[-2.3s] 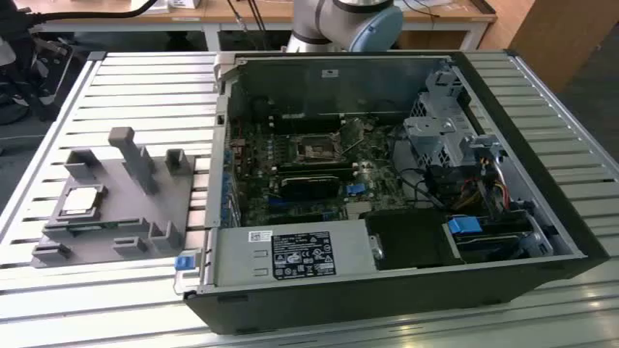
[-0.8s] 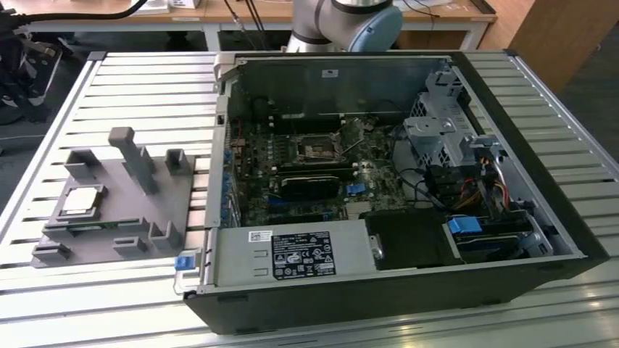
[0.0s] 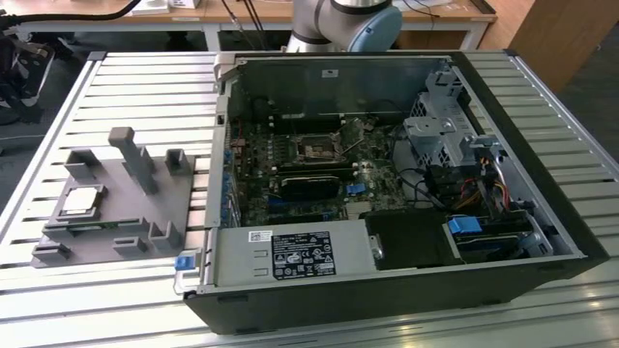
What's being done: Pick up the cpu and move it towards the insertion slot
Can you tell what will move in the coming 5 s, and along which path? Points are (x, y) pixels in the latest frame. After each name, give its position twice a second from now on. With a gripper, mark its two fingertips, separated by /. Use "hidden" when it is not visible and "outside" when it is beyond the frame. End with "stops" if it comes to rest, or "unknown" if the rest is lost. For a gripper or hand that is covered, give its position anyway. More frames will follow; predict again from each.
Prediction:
gripper: (34, 117)/(33, 117) (33, 117)/(33, 117) (41, 119)/(29, 120) (46, 122)/(26, 123) (52, 123)/(16, 125) (54, 124)/(11, 126) (55, 125)/(12, 127) (56, 126)/(13, 129) stops

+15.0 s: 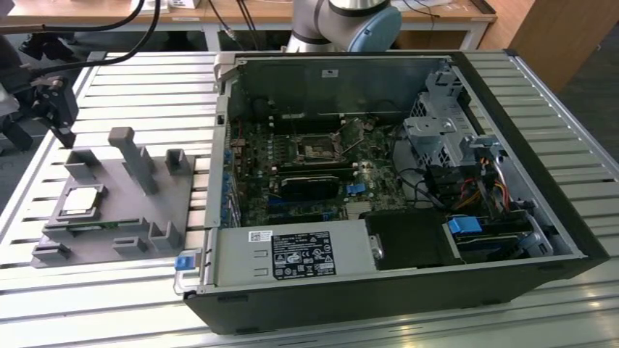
gripper: (68, 143)/(27, 145) (68, 144)/(28, 146) (69, 144)/(29, 147) (70, 145)/(30, 148) (70, 146)/(31, 149) (71, 147)/(31, 150) (72, 148)/(32, 151) (72, 149)/(33, 152) stops

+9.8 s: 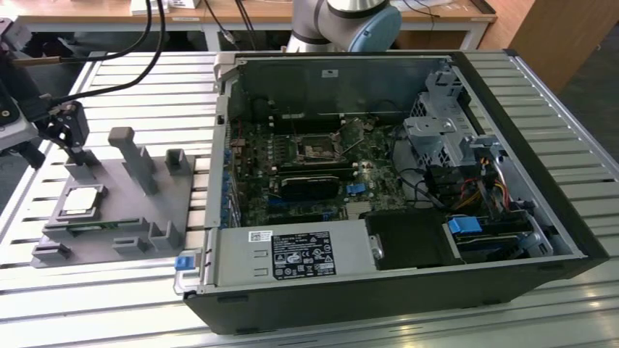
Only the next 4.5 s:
gripper: (79, 160)/(41, 163) (79, 161)/(41, 163) (79, 161)/(42, 164) (80, 162)/(42, 164) (81, 163)/(43, 165) (81, 164)/(43, 166) (81, 165)/(44, 168) (82, 168)/(45, 171) (83, 172)/(46, 175) (84, 176)/(48, 179)

